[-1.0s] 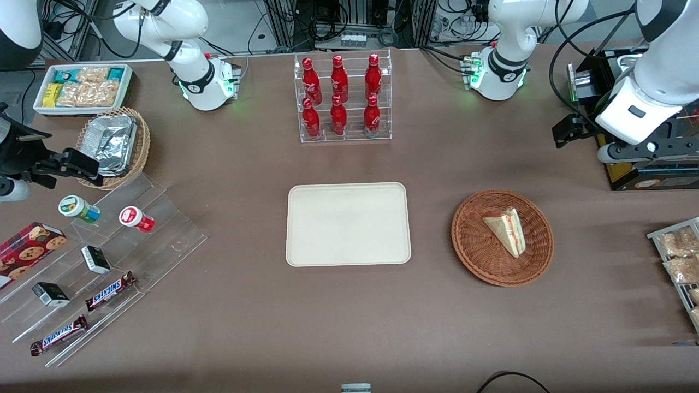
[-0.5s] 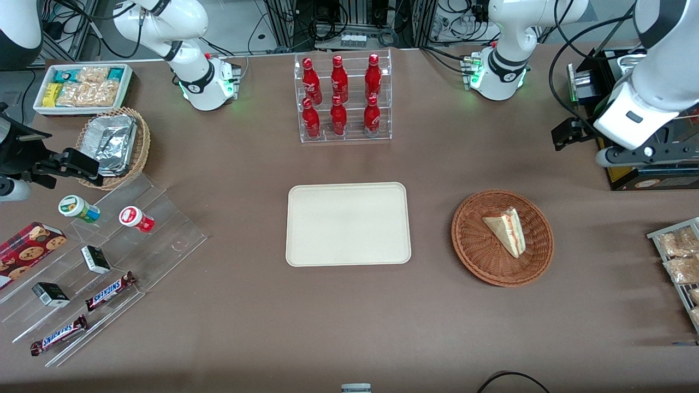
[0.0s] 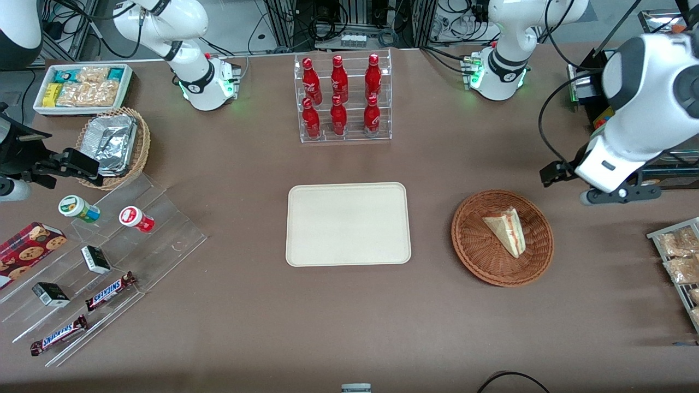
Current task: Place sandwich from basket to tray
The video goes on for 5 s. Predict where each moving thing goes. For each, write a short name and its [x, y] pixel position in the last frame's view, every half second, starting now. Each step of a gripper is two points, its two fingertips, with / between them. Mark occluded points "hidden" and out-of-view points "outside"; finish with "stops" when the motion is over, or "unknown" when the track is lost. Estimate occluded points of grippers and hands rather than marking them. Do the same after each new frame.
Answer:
triangular sandwich: [506, 231] [506, 231] [506, 231] [506, 231] [506, 231] [506, 231] [506, 232] [502, 231] [475, 228] [430, 226] [391, 227]
gripper: [546, 183]/[585, 180] [535, 206]/[570, 198] [520, 221]/[550, 208] [499, 227]/[527, 214] [496, 223]/[523, 210] [496, 226]/[519, 215] [503, 223]/[512, 219] [509, 217]/[514, 216] [478, 210]/[483, 209] [430, 206]/[435, 206] [391, 211]/[396, 212]

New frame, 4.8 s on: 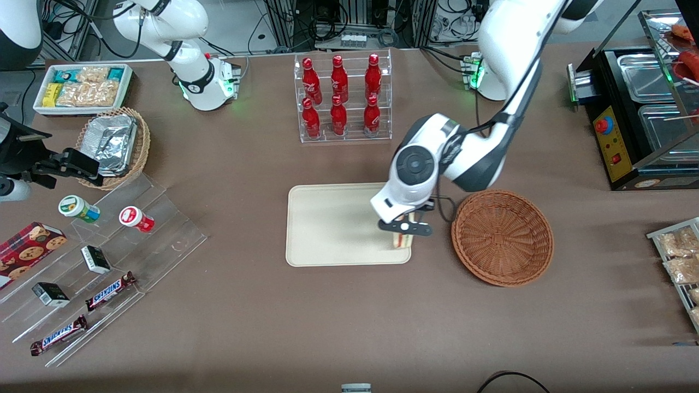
triangular sandwich: [401, 226] [378, 228] [374, 229] stops
gripper: [404, 209]/[410, 210] [381, 214]/[385, 214] [374, 217]/[378, 218] [371, 217]/[379, 218] [362, 217]/[389, 219] [362, 220]/[392, 221] [376, 225]/[409, 224] [406, 230]/[442, 227] [462, 243]/[500, 236] [481, 240]/[521, 235] [475, 234]/[514, 231]

